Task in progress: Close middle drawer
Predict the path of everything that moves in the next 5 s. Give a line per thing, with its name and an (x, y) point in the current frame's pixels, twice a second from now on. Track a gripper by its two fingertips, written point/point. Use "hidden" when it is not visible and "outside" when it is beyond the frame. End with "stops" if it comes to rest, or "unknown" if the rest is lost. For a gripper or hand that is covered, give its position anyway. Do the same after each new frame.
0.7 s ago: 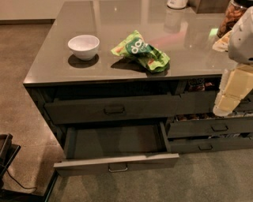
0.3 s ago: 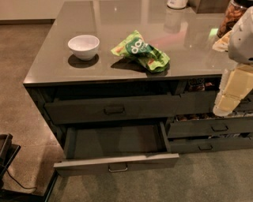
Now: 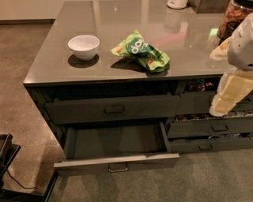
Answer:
robot gripper: (211, 56)/(213, 113) (192, 99)/(192, 122) (173, 135)/(173, 143) (161, 158)/(161, 162) (160, 164)/(160, 168) (155, 170)/(155, 174) (153, 171)/(154, 175) (152, 169)/(152, 172) (148, 164)/(149, 167) (145, 161)/(146, 165) (144, 164)/(145, 168)

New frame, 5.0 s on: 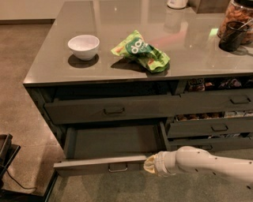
gray drawer with metal handle: (116, 148) (116, 147) (116, 146) (116, 145) (115, 142) (115, 139) (115, 136) (115, 133) stops
robot gripper: (144, 164)/(145, 168) (142, 162)/(143, 166) (140, 160)/(141, 164) (139, 157)/(139, 161) (137, 151)/(137, 155) (136, 145)/(137, 149) (136, 138)/(136, 142) (135, 134)/(135, 137) (136, 137)/(137, 140) (139, 142)/(140, 146) (141, 146)/(141, 149)

